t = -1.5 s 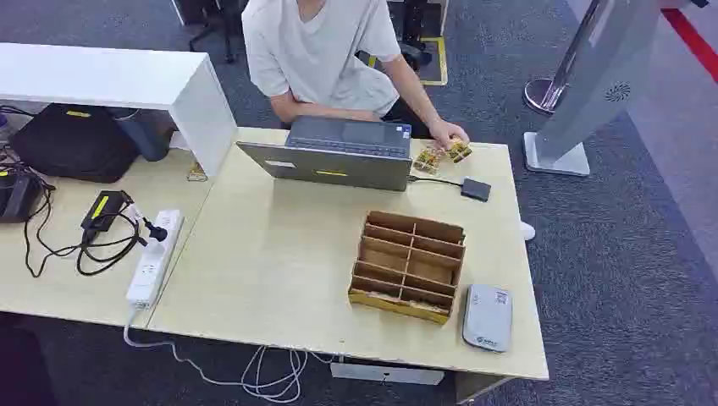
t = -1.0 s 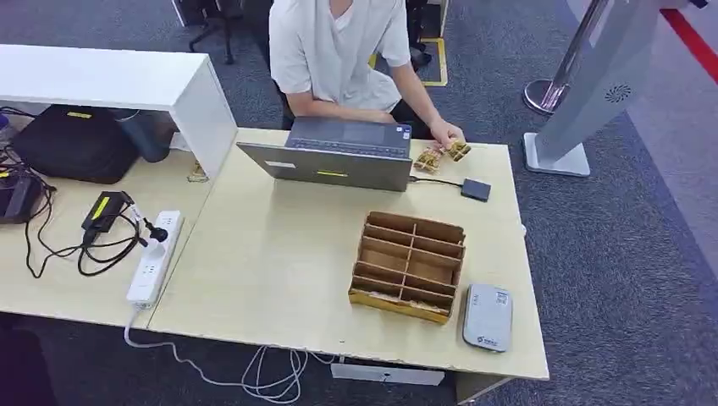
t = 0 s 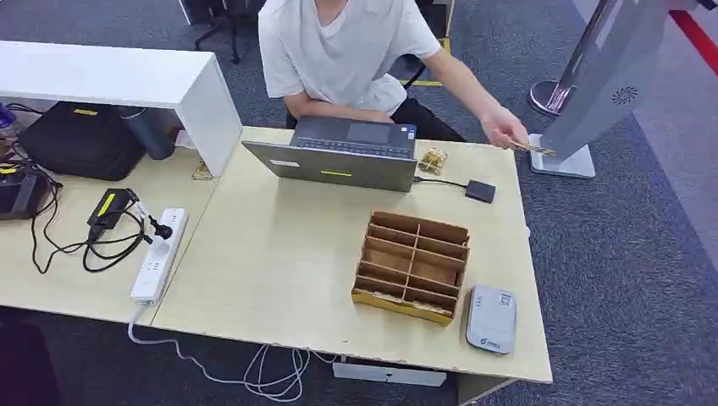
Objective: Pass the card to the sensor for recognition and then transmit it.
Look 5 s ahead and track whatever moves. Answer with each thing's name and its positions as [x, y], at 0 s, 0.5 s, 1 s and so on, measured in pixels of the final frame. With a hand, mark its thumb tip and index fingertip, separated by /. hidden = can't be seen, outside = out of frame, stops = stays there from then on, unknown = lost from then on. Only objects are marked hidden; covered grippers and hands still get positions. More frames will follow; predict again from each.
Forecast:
yellow patterned card: [532, 148] [525, 147] [518, 145] [512, 144] [515, 154] [514, 223] [507, 261] [489, 283] [496, 270] [502, 188] [493, 103]
robot hand: outside outside outside [517, 149]/[523, 136] [520, 162]/[524, 149] [519, 228]/[524, 217] [507, 265]/[511, 254] [489, 288]/[494, 277] [496, 274]/[502, 263] [501, 192]/[509, 180] [493, 111]/[497, 95]
human hand on the right: [524, 141]/[516, 148] [519, 141]/[512, 149] [513, 140]/[508, 150] [508, 139]/[504, 150] [494, 135]/[491, 145] [433, 135]/[448, 143] [426, 153]/[447, 164] [424, 159]/[439, 165] [421, 158]/[439, 165] [442, 139]/[453, 150] [477, 101]/[477, 118]

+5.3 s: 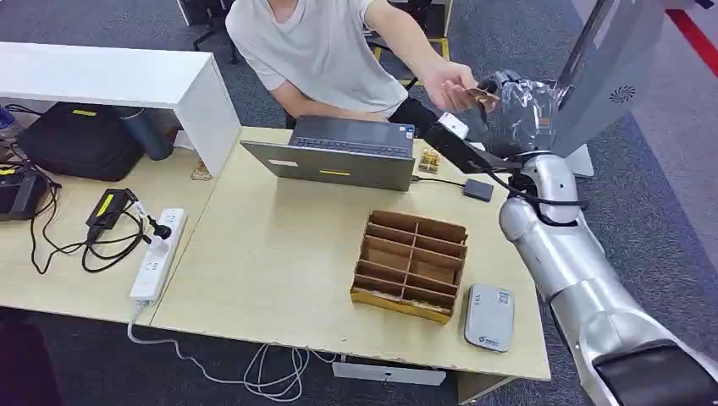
yellow patterned card: [481, 95] [426, 136] [426, 155] stops
robot hand: [485, 104]/[484, 85] [458, 185]/[487, 111] [471, 301]/[487, 243] [459, 323]/[470, 266] [448, 345]/[452, 288] [436, 344]/[439, 285] [427, 330]/[432, 271] [425, 327]/[431, 267] [428, 322]/[432, 281] [435, 313]/[433, 299] [438, 311]/[436, 299]
human hand on the right: [476, 89]/[480, 103] [422, 123]/[435, 136] [423, 141]/[434, 156] [421, 150]/[434, 162] [418, 159]/[433, 167] [417, 163]/[435, 169] [416, 163]/[438, 169] [416, 163]/[438, 169] [416, 163]/[438, 169] [416, 163]/[438, 169] [423, 159]/[441, 167]

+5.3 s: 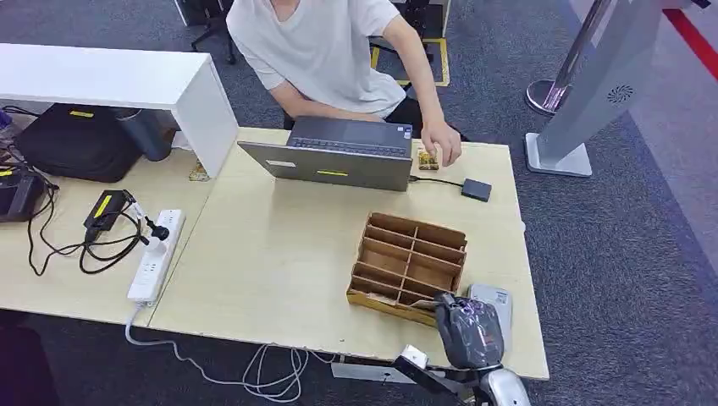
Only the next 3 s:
yellow patterned card: [430, 305] [443, 286] [463, 209] [485, 134] [489, 92] [455, 118] [430, 156]
robot hand: [439, 311]/[438, 298] [455, 284]/[457, 271] [478, 208]/[482, 194] [501, 135]/[507, 120] [512, 98]/[522, 74] [532, 138]/[555, 90] [573, 199]/[608, 132]
human hand on the right: [433, 154]/[447, 164] [436, 151]/[448, 164] [454, 148]/[450, 164] [474, 131]/[462, 149] [489, 87]/[485, 102] [459, 109]/[460, 122] [426, 147]/[438, 159]

